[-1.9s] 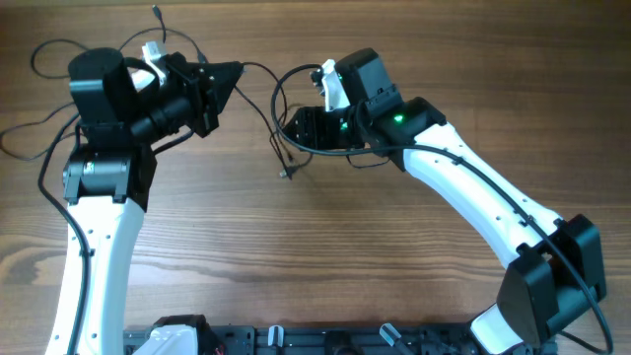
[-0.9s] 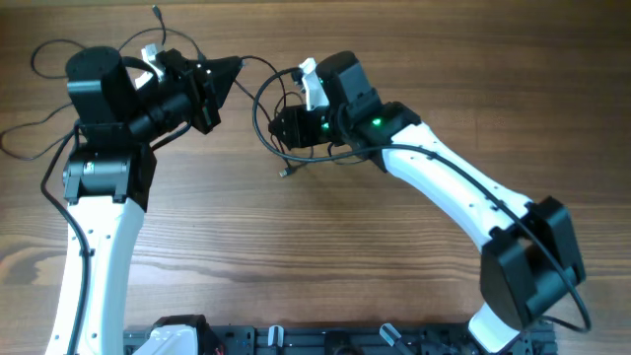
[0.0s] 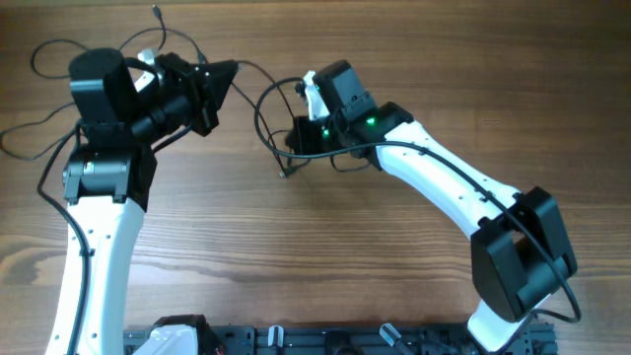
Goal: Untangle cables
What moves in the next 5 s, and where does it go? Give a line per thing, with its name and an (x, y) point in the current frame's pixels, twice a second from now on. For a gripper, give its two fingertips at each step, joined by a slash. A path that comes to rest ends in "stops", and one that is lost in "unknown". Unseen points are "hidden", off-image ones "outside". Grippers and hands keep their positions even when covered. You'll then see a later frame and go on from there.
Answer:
black USB cable: (286, 130) (282, 125) (277, 120) (264, 114) (234, 102) (270, 107) (262, 143) (215, 159) (162, 172) (122, 186) (113, 192)
robot's left gripper: (233, 67)/(233, 66) (193, 97)/(193, 97) (189, 66)/(189, 66) (177, 44)/(177, 44) (188, 30)/(188, 30) (224, 28)/(224, 27) (221, 85)/(221, 85) (98, 114)/(98, 114) (24, 161)/(24, 161) outside outside
robot's right gripper: (289, 142)/(289, 142) (323, 149)/(323, 149) (397, 138)/(397, 138) (412, 129)/(426, 136) (403, 125)/(431, 140) (383, 128)/(416, 142) (381, 125)/(417, 140) (380, 123)/(417, 139) (379, 119)/(416, 134) stops

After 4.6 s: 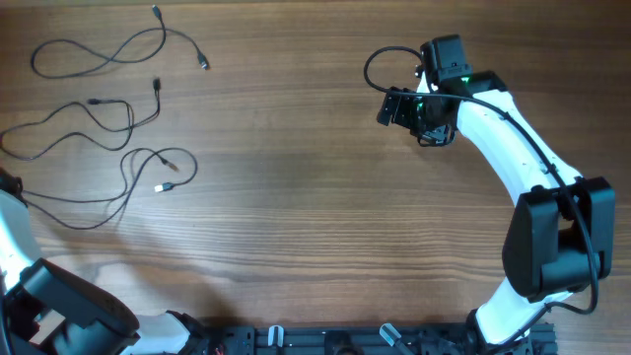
black USB cable: (113, 189) (112, 193) (109, 195) (105, 197) (98, 196) (97, 196) (97, 197) (97, 206) (99, 213) stops
robot's left gripper: outside outside outside (44, 144)/(54, 133) (121, 138)/(122, 138) (143, 131)/(143, 131) (150, 143)/(150, 143) (153, 175)/(153, 175) (151, 179)/(151, 179) (60, 170)/(64, 159) (33, 231)/(39, 189)

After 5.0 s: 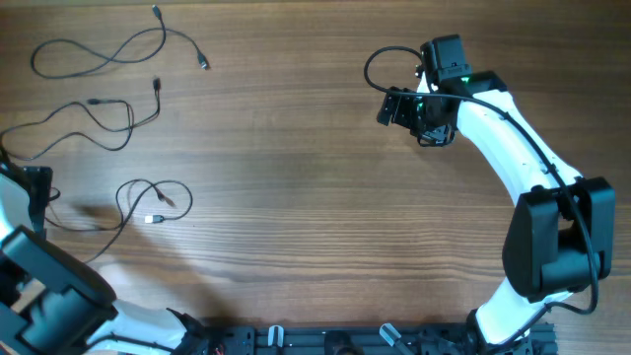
black USB cable: (102, 217) (102, 217) (103, 212) (99, 204) (95, 202) (93, 205) (93, 208) stops
robot's left gripper: (33, 231)/(39, 189) (43, 219)/(47, 203) (51, 210)/(51, 210) (21, 187)/(21, 186) outside (9, 204)/(10, 203) outside/(19, 223) outside/(8, 166) (50, 187)/(77, 156) (77, 189)/(89, 178) (94, 202)/(94, 202)

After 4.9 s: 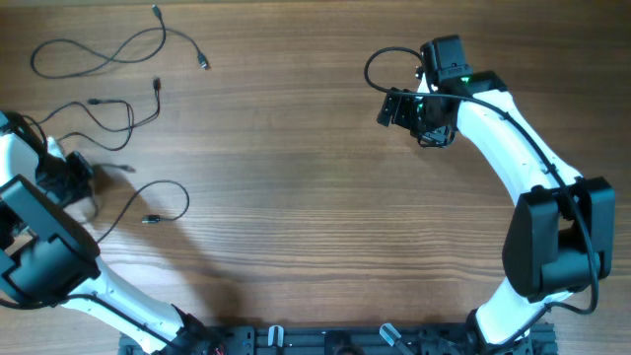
black USB cable: (95, 210) (97, 211) (99, 212) (101, 213) (101, 213) (101, 213) (101, 213) (96, 212) (88, 208) (79, 201) (71, 196)
robot's left gripper: (92, 194)/(92, 194) (110, 198)/(110, 197) (107, 178)/(107, 178) (80, 211)/(119, 185) (59, 173)/(99, 148) (4, 193)/(44, 159) (28, 208)/(47, 190) (12, 213)/(13, 213) outside outside outside

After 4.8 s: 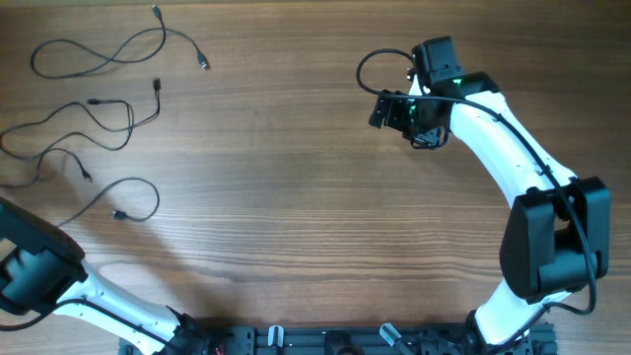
black USB cable: (71, 195) (72, 198) (73, 200) (73, 200) (73, 200) (73, 200) (73, 200) (75, 200) (75, 194) (77, 208) (73, 219)
robot's left gripper: outside outside outside/(23, 179) outside/(8, 136) (32, 163)/(58, 142) (60, 179)/(82, 163) (72, 167)/(77, 164) (83, 166)/(83, 166) (77, 144)/(77, 144) (91, 175)/(91, 175) (54, 215)/(55, 214)
robot's right gripper: (370, 121)/(407, 135) (368, 120)/(405, 134) (368, 121)/(405, 136) (355, 125)/(394, 138) stops

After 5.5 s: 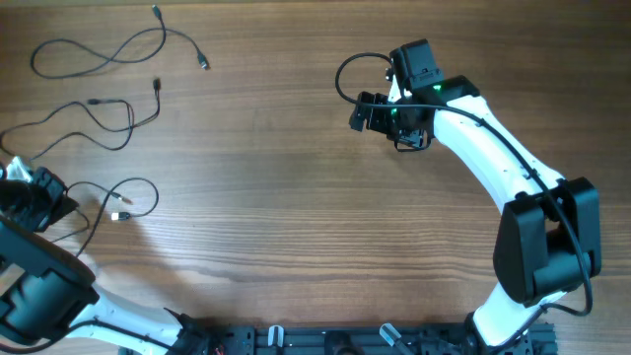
robot's left gripper: (76, 206)/(78, 204) (64, 222)/(90, 189) (63, 176)/(79, 151) (34, 177)/(38, 173) (33, 192)/(33, 192) (9, 222)/(9, 222) outside/(16, 178) (26, 120)/(39, 78) (153, 90)/(203, 71) (180, 122)/(235, 111) (179, 122)/(235, 110)
robot's right gripper: (351, 121)/(391, 133) (351, 122)/(391, 134) (351, 121)/(391, 133) (351, 121)/(391, 134) (351, 122)/(391, 135) (352, 123)/(391, 136) (352, 123)/(391, 137) (357, 142)/(398, 153) (378, 141)/(424, 152) (427, 190)/(482, 197) (456, 234)/(513, 238)

